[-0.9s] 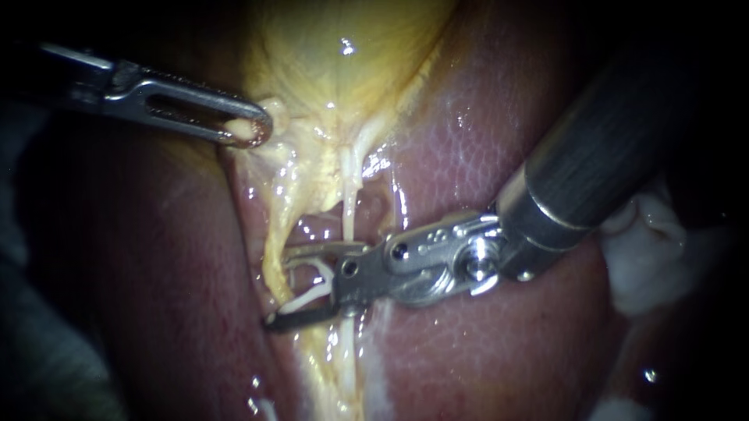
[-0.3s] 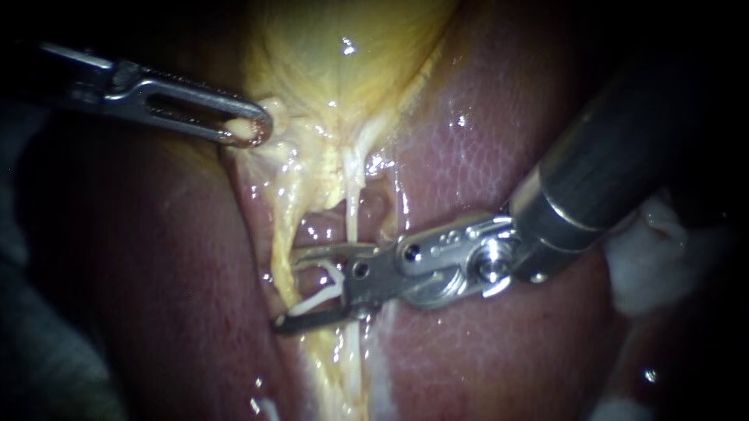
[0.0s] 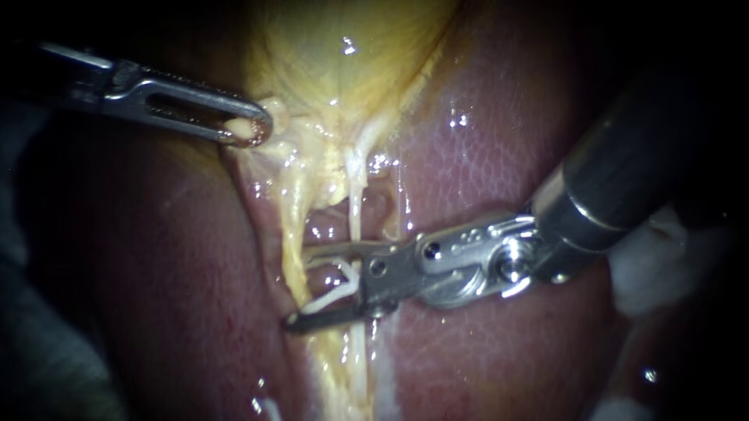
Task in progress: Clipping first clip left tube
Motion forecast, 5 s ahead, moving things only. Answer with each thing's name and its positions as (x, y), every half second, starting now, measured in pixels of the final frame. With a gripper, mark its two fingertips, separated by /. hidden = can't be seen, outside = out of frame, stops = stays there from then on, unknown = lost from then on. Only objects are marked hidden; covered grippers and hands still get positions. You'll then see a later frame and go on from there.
white surgical clip: (331, 283) (365, 275) (388, 280) (391, 285) (376, 280) (366, 280) (329, 296) (301, 313) (289, 317) stops
yellow cystic duct: (295, 271) (306, 272) (312, 272) (312, 272) (312, 272) (312, 272) (312, 272) (305, 274) (298, 276) stops
right gripper: (294, 255)/(284, 324) (329, 248)/(319, 319) (349, 255)/(340, 327) (350, 262)/(342, 333) (338, 260)/(331, 323) (331, 260)/(325, 320) (293, 278)/(289, 336) (261, 292)/(259, 352) (246, 296)/(243, 361) (242, 303)/(241, 348) (239, 310)/(239, 334)

